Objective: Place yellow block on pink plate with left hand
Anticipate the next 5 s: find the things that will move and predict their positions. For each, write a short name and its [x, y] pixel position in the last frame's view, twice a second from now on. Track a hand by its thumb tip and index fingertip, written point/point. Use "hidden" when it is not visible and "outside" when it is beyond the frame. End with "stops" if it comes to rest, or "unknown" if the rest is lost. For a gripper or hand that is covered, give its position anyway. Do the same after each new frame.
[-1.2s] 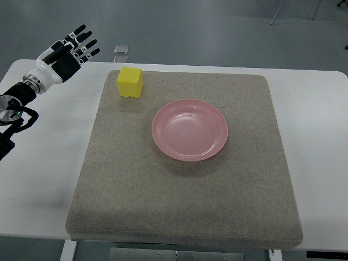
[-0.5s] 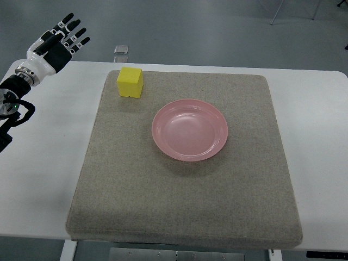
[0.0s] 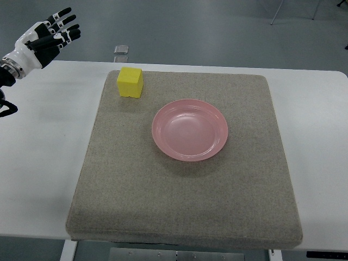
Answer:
yellow block: [130, 83] [130, 83] [130, 83] [130, 83] [130, 83] [133, 81] [135, 79] [138, 77] [174, 113] [183, 124] [184, 124]
black and white robot hand: [79, 33]/[70, 9] [99, 63]/[97, 26] [112, 89]/[121, 49] [123, 93]/[131, 55] [128, 97]/[137, 59] [131, 94]/[141, 59] [134, 90]/[144, 60] [138, 87]/[148, 61] [170, 123]/[188, 99] [177, 133]/[199, 110] [167, 132]/[197, 93]

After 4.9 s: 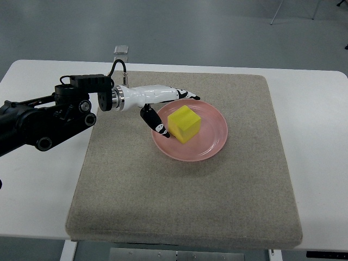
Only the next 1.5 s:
black and white robot hand: [169, 136]/[200, 98] [152, 84]/[164, 44] [125, 42]/[121, 16] [103, 33]/[103, 23]

